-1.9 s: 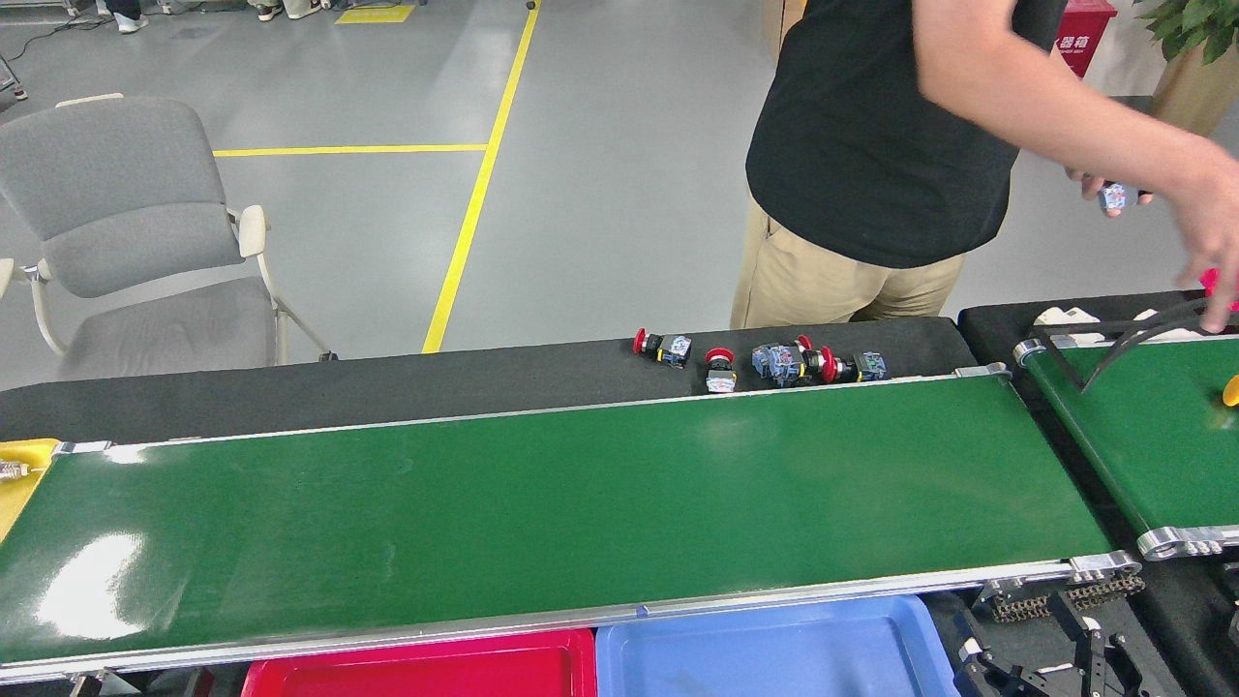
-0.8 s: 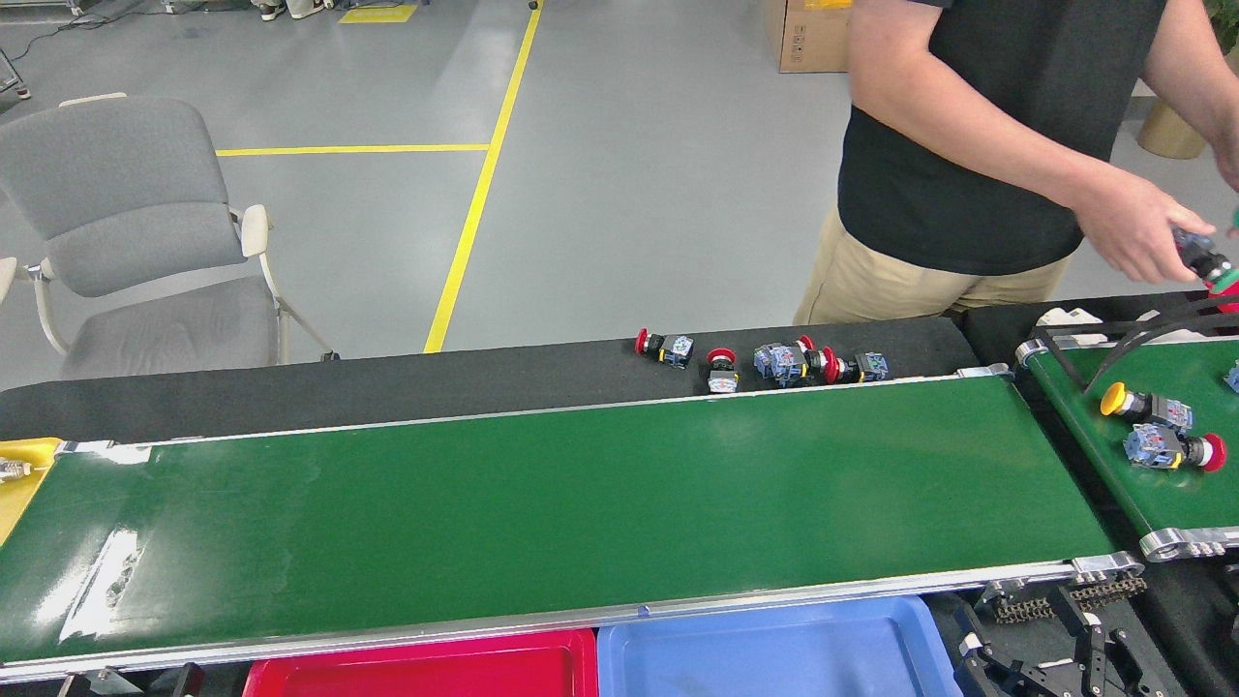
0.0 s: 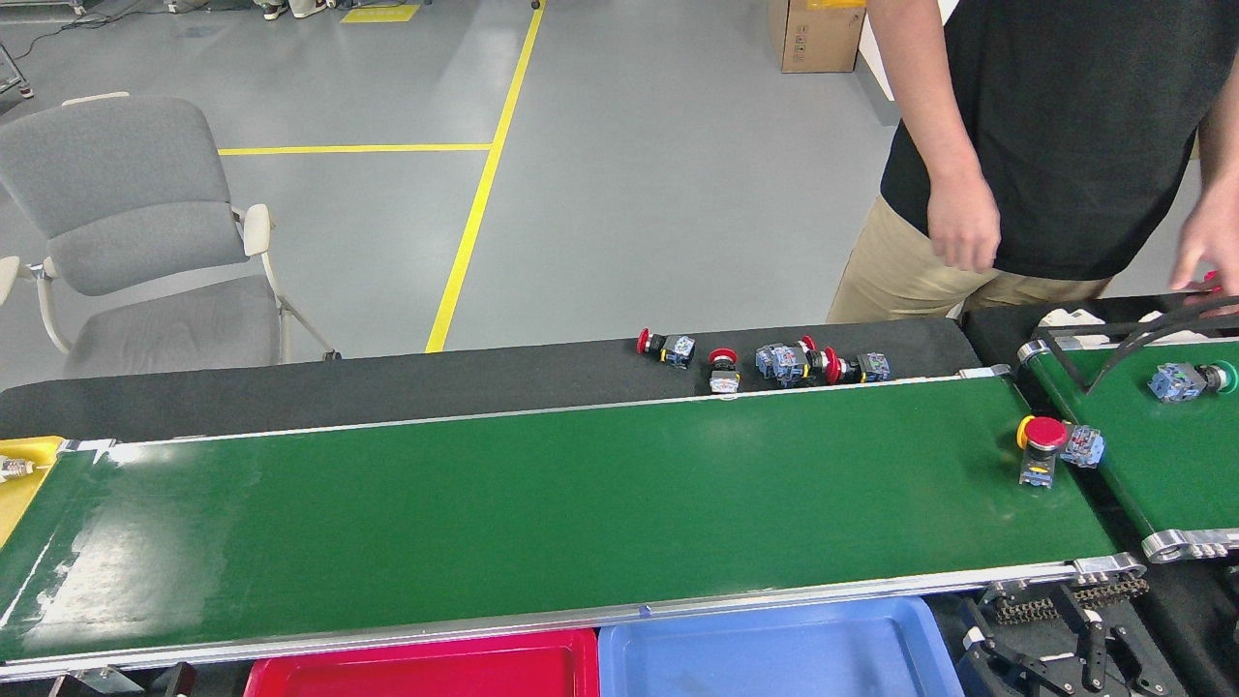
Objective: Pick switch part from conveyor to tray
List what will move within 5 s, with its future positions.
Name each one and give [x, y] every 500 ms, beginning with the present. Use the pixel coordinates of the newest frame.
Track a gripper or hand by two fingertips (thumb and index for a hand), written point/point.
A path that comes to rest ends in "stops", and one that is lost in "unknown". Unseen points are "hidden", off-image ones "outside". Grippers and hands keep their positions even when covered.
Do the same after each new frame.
red push-button switch 1: [1042, 449] [1003, 457] [968, 466] [887, 488] [543, 582] [387, 652] [330, 676] [337, 672] stops
yellow push-button switch: [1061, 441] [1024, 449] [984, 451] [942, 449] [907, 456] [867, 459] [831, 464] [799, 468] [735, 488] [585, 569] hidden
green push-button switch 1: [1193, 379] [1141, 383] [1129, 397] [1130, 407] [1098, 420] [994, 422] [935, 427] [907, 432] [869, 436] [827, 436] [789, 440]
green push-button switch 2: hidden hidden [1237, 424] [1210, 440] [1171, 451] [1070, 462] [1008, 472] [976, 480] [937, 484] [893, 484] [850, 486]
green push-button switch 3: hidden hidden hidden [1221, 399] [1184, 410] [1147, 424] [1077, 460] [1019, 485] [979, 490] [935, 490] [893, 494]
red push-button switch 2: [666, 348] [666, 348] [670, 348] [714, 358] [860, 300] [1084, 228] hidden hidden [1230, 452] [1197, 465] [1146, 470]
red push-button switch 3: [724, 370] [724, 370] [728, 370] [724, 373] [732, 364] [993, 234] hidden hidden hidden hidden [1201, 489]
red push-button switch 4: hidden hidden hidden hidden hidden [1096, 165] hidden hidden hidden hidden [1228, 433]
red push-button switch 5: [786, 358] [786, 358] [788, 358] [793, 358] [796, 358] [797, 358] [804, 359] [815, 361] [826, 361] [873, 344] [1086, 256]
red push-button switch 6: [856, 366] [856, 366] [859, 368] [864, 368] [867, 370] [869, 371] [876, 373] [886, 376] [903, 374] [943, 358] hidden
green push-button switch 4: [803, 368] [803, 368] [807, 370] [810, 370] [813, 374] [814, 375] [822, 377] [832, 379] [832, 378] [848, 363] [1076, 310]
white circuit breaker 1: hidden [1167, 271] hidden hidden hidden [1218, 393] [1198, 401] [1180, 419] [1161, 441] [1115, 449] [1071, 461]
hand on the left: [995, 248]/[983, 267] [844, 270]/[830, 291] [747, 294]/[718, 313] [710, 358]/[692, 392] [768, 348]/[735, 378] [1026, 211]/[1023, 249] [1190, 260]/[1195, 284] [1049, 301]/[1038, 317] [854, 351]/[849, 382] [890, 332]/[873, 361] [1122, 239]/[1118, 280]
hand on the right: [1177, 285]/[1227, 300] [1146, 250]/[1192, 298] outside [895, 271]/[897, 302] [861, 288]/[866, 322] [1091, 222]/[1108, 251] outside [1158, 287]/[1181, 310] [984, 305]/[987, 337] [964, 334]/[999, 345] [1222, 259]/[1237, 244]
robot's left gripper: [77, 681]/[185, 671] [78, 675]/[185, 666] [79, 664]/[186, 654] [74, 660]/[182, 650] [61, 660]/[170, 650] [88, 657]/[192, 656] [83, 661]/[188, 659] [90, 656]/[194, 656] [103, 653]/[206, 654] [104, 653]/[207, 654] [94, 660]/[198, 660]
robot's right gripper: [1058, 588]/[971, 600] [1055, 532]/[973, 537] [982, 478]/[942, 477] [920, 471]/[919, 471] [536, 570]/[488, 657] [855, 555]/[780, 581] [953, 533]/[867, 537] [855, 471]/[780, 485] [766, 468]/[765, 468] [589, 561]/[537, 644] [849, 583]/[774, 611]

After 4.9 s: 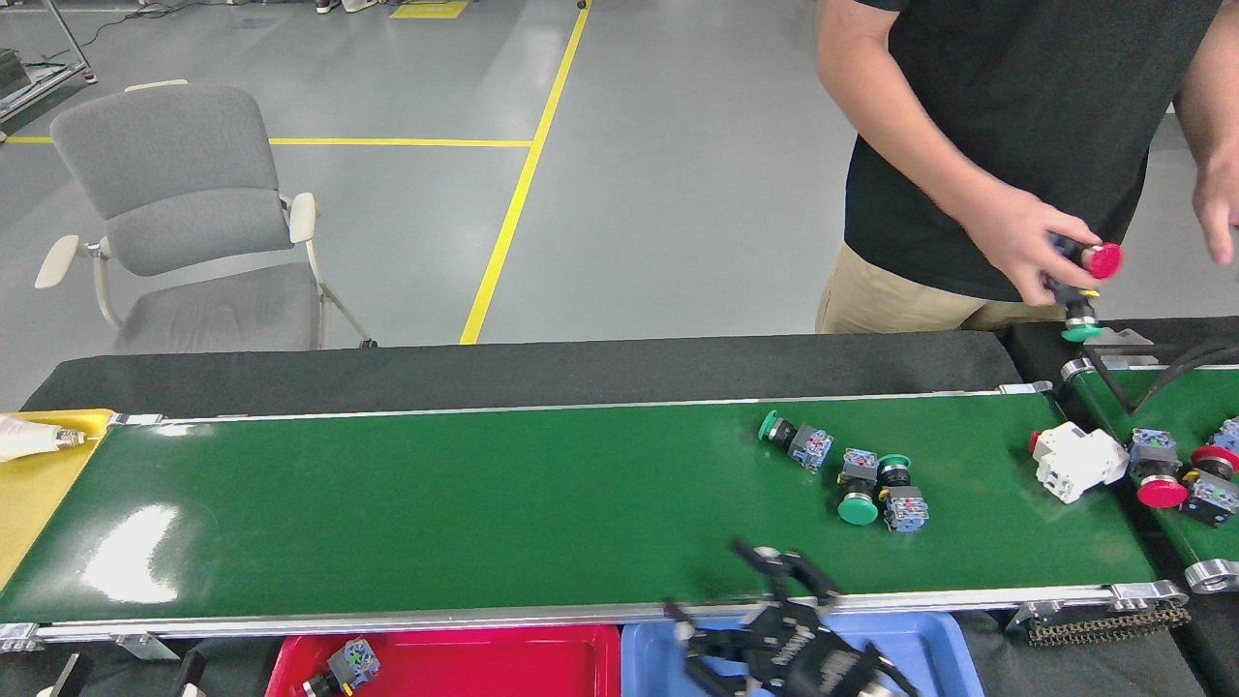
green push-button switch 1: [796, 440] [754, 440] [711, 441] [663, 436] [628, 437] [563, 461] [516, 462] [475, 464] [439, 465] [400, 465] [372, 466]
green push-button switch 2: [858, 486] [813, 488] [767, 489] [710, 470] [680, 443] [577, 517] [492, 629] [449, 686] stops
green push-button switch 3: [900, 494] [856, 494] [809, 494] [745, 476] [710, 468] [619, 529] [570, 633] [545, 686] stops
red push-button switch 2: [1156, 467] [1096, 486] [1054, 502] [1012, 503] [975, 505] [931, 505] [878, 505] [831, 506] [790, 507] [746, 507] [702, 507]
red push-button switch 3: [1212, 484] [1149, 513] [1108, 523] [1066, 527] [1028, 529] [981, 529] [927, 529] [879, 529] [838, 523] [803, 514] [697, 556]
red push-button switch 4: [1235, 434] [1190, 428] [1112, 443] [1037, 438] [1012, 443] [970, 443] [919, 442] [875, 442] [836, 444] [792, 445] [749, 446]
red push-button switch 5: [1086, 256] hidden hidden [1236, 426] [1206, 422] [1163, 426] [1082, 441] [1006, 461] [948, 477] [905, 479] [862, 480]
red push-button switch 6: hidden hidden hidden hidden hidden hidden hidden [1213, 465] [1130, 488] [1024, 513] [974, 514]
green push-button switch 4: [1076, 310] hidden hidden hidden [1236, 446] [1212, 449] [1140, 462] [1067, 474] [1003, 481] [953, 483] [909, 484]
white circuit breaker 1: [1078, 461] [1034, 465] [992, 469] [954, 471] [915, 473] [873, 474] [822, 474] [777, 475] [738, 476] [696, 476] [653, 477]
white circuit breaker 2: hidden [1117, 346] [1113, 325] hidden hidden hidden hidden hidden hidden [1201, 445] [1140, 447]
hand on the left: [1098, 240]/[1094, 285] [1224, 234]/[1221, 259] [859, 296]/[844, 315] [907, 319]/[894, 335] [886, 318]/[870, 333] [900, 323]/[885, 337] [903, 328]/[887, 343] [906, 332]/[890, 347] [913, 334]/[898, 349] [910, 333]/[896, 348] [897, 332]/[882, 348]
hand on the right: [1222, 259]/[1237, 244] outside [1088, 312]/[1150, 345] outside [1173, 309]/[1193, 311] [1127, 329]/[1167, 343] [1117, 325]/[1156, 339] stops
robot's left gripper: [95, 660]/[198, 660] [104, 659]/[207, 661] [105, 655]/[208, 658] [104, 653]/[207, 655] [104, 651]/[207, 653] [103, 654]/[206, 656] [105, 654]/[208, 657] [372, 510]/[456, 540] [395, 490]/[472, 504] [369, 464]/[444, 469] [349, 461]/[372, 459]
robot's right gripper: [759, 547]/[693, 596] [991, 545]/[900, 543] [842, 507]/[765, 524] [773, 479]/[703, 497] [709, 466]/[708, 466] [601, 555]/[566, 583] [632, 581]/[568, 656] [977, 592]/[889, 595] [870, 527]/[792, 545] [808, 515]/[801, 517] [760, 519]/[758, 520]

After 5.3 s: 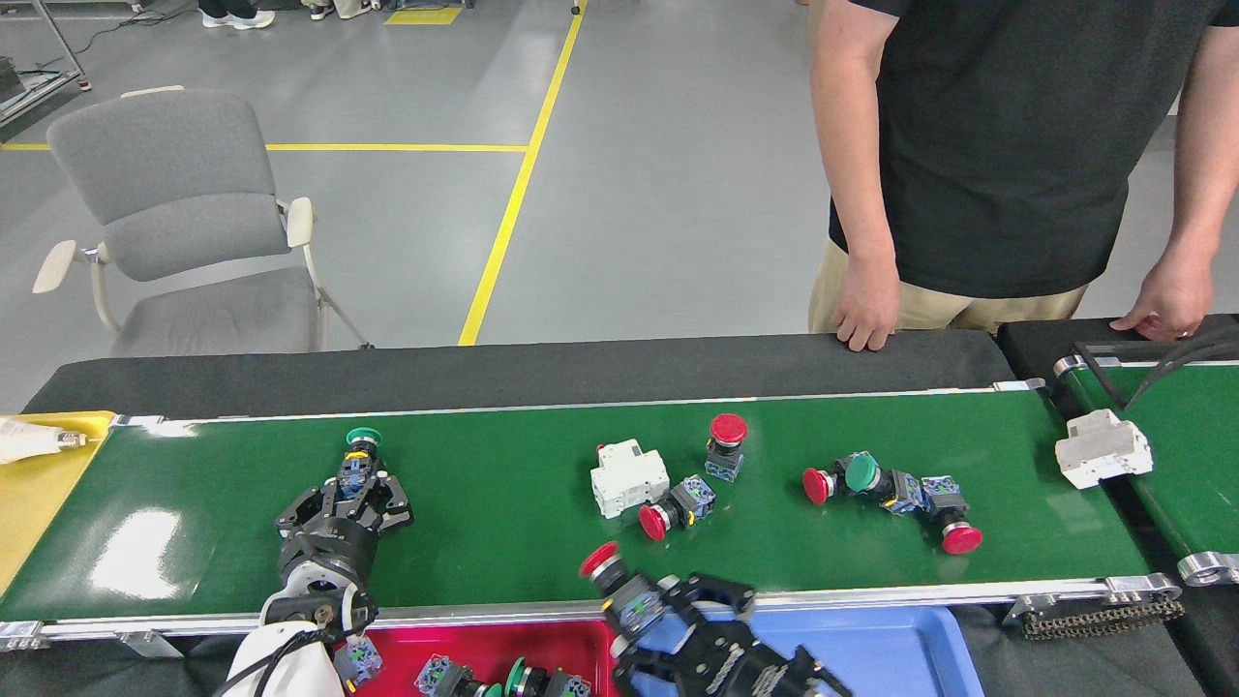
green push-button switch 1: [358, 467] [397, 629] hidden hidden hidden hidden hidden hidden hidden hidden hidden
red push-button switch 2: [678, 507] [656, 513] [604, 513] [558, 513] [508, 514] [460, 517] [419, 522] [430, 569] [401, 678] hidden hidden
red push-button switch 4: [726, 447] [709, 451] [658, 453] [614, 453] [566, 453] [519, 454] [472, 457] [422, 461] [384, 465] [331, 469] [302, 469]
red push-button switch 5: [838, 480] [821, 490] [771, 488] [726, 483] [674, 478] [625, 479] [575, 480] [525, 484] [487, 488] [436, 492] [404, 490]
red push-button switch 6: [949, 513] [933, 530] [879, 529] [820, 504] [757, 478] [644, 525] [451, 655] [442, 675] [450, 678] [467, 674] [470, 670]
green push-button switch 4: [885, 484] [867, 498] [815, 496] [764, 491] [707, 480] [615, 495] [473, 554] [492, 561] [463, 554] [403, 563] [367, 561]
white circuit breaker 1: [629, 478] [610, 480] [559, 482] [515, 482] [467, 483] [420, 485] [372, 488] [322, 494] [283, 498] [231, 503] [203, 498]
white circuit breaker 2: [1103, 449] [1108, 486] [1056, 483] [1011, 481] [960, 479] [910, 477] [862, 475] [815, 478] [777, 480] [726, 482] [693, 484]
hand on the left: [892, 333]/[875, 348] [931, 343]/[910, 358] [923, 339]/[900, 355] [921, 339]/[898, 354] [917, 337]/[892, 353] stops
hand on the right: [1111, 325]/[1150, 339] [1159, 344]/[1200, 358] [1146, 338]/[1187, 353] [1143, 338]/[1184, 351] [1135, 335]/[1176, 349] [1123, 331]/[1164, 344] [1111, 325]/[1150, 339] [1113, 325]/[1152, 339] [1115, 327]/[1156, 341] [1112, 324]/[1151, 337] [1121, 329]/[1162, 343]
robot's left gripper: [369, 467]/[375, 467] [371, 639]/[440, 686] [218, 657]/[308, 661] [236, 592]/[323, 613] [389, 549]/[453, 595] [404, 523]/[468, 560] [423, 521]/[434, 526] [446, 560]/[452, 565] [332, 669]/outside [133, 676]/[233, 665] [306, 603]/[389, 622]
robot's right gripper: [634, 585]/[574, 665] [727, 592]/[660, 651] [990, 593]/[900, 593] [842, 527]/[765, 546] [747, 479]/[729, 484] [689, 482]/[677, 488] [519, 611]/[452, 694] [909, 551]/[821, 565] [1073, 589]/[977, 581] [1002, 590]/[917, 604] [812, 458]/[751, 497]

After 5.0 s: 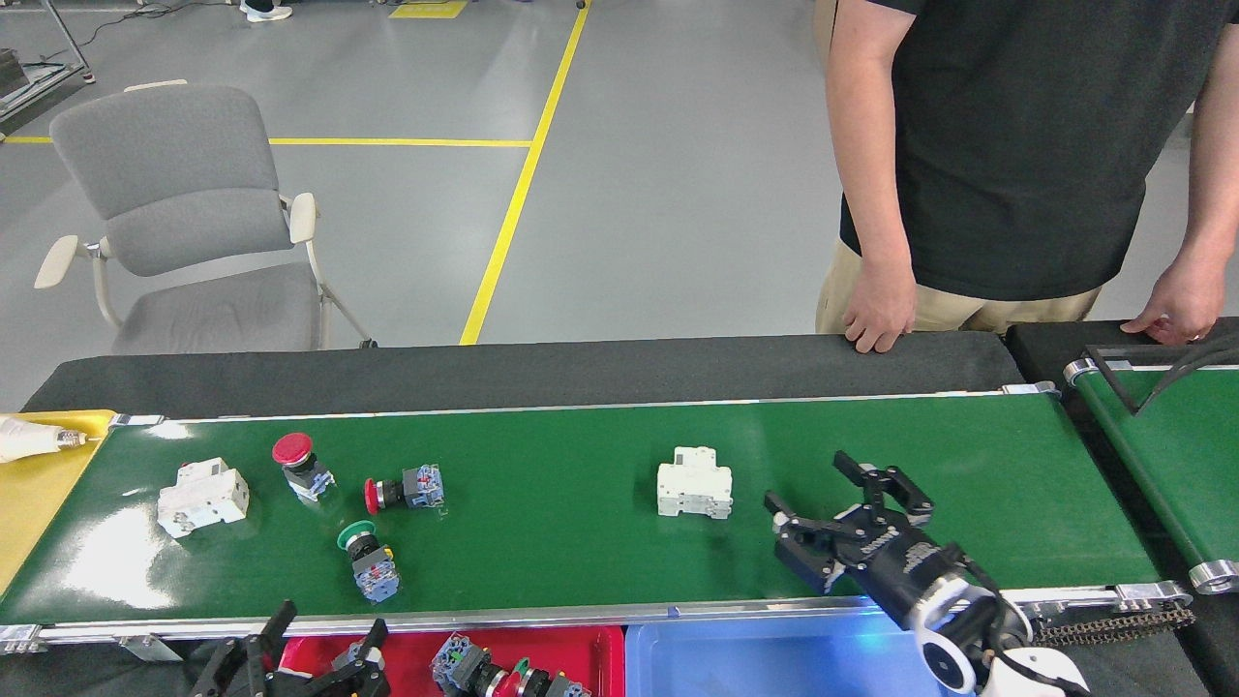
red push-button switch 1: [345, 672] [347, 670] [354, 664] [352, 664] [338, 675] [333, 680] [333, 680] [330, 681] [325, 684] [318, 689] [341, 674]
red push-button switch 4: [302, 469] [262, 468] [230, 463] [190, 463] [118, 476] [60, 493] [17, 506] [15, 488] [14, 484] hidden [39, 469]
red push-button switch 5: [405, 490] [363, 490] [328, 486] [287, 486] [221, 501] [164, 509] [118, 513] [70, 518] [37, 523] hidden [15, 507]
red push-button switch 6: [470, 670] [474, 666] [480, 662] [482, 664] [468, 672] [463, 676] [463, 676] [459, 677] [452, 680] [445, 682] [472, 672]
green push-button switch 4: [368, 562] [322, 557] [297, 555] [361, 627] [402, 693] [397, 695] [397, 695] [394, 695] [391, 695] hidden [407, 693]
white circuit breaker 1: [203, 498] [162, 495] [133, 490] [89, 490] [8, 520] [0, 540] [0, 542] [0, 539] [0, 542] hidden [4, 548]
white circuit breaker 2: [693, 484] [647, 482] [622, 469] [722, 451] [919, 656] [917, 685] [904, 692] [899, 693] [888, 692] [875, 691] [902, 695]
hand on the left: [910, 331]/[883, 350] [908, 331]/[881, 349] [918, 333]/[889, 353] [921, 335]/[892, 354] [903, 329]/[876, 348] [892, 325]/[865, 347] [892, 325]/[865, 347] [860, 286]/[838, 304] [728, 248]/[716, 264] [563, 245]/[553, 261] [476, 267]/[457, 288]
hand on the right: [1121, 329]/[1162, 343] [1119, 327]/[1160, 341] [1129, 333]/[1169, 349] [1132, 335]/[1173, 350] [1111, 325]/[1152, 338] [1100, 319]/[1138, 331] [1100, 319]/[1138, 331] [1095, 316]/[1134, 333] [1016, 299]/[1034, 306] [738, 272]/[746, 285] [538, 314]/[544, 327]
robot's left gripper: [306, 603]/[388, 622] [305, 561]/[385, 573] [306, 551]/[318, 551] [339, 636]/[414, 671] [252, 667]/[338, 679] [144, 662]/[246, 650] [113, 652]/[219, 642] [101, 646]/[207, 635] [89, 660]/[195, 648] [74, 682]/[183, 668] [110, 643]/[213, 633]
robot's right gripper: [814, 458]/[752, 497] [698, 457]/[644, 501] [623, 469]/[623, 470] [773, 471]/[771, 472] [990, 666]/outside [1063, 597]/[972, 601] [1048, 602]/[954, 603] [1048, 607]/[953, 608] [1016, 550]/[927, 563] [965, 552]/[881, 571] [989, 574]/[902, 587]

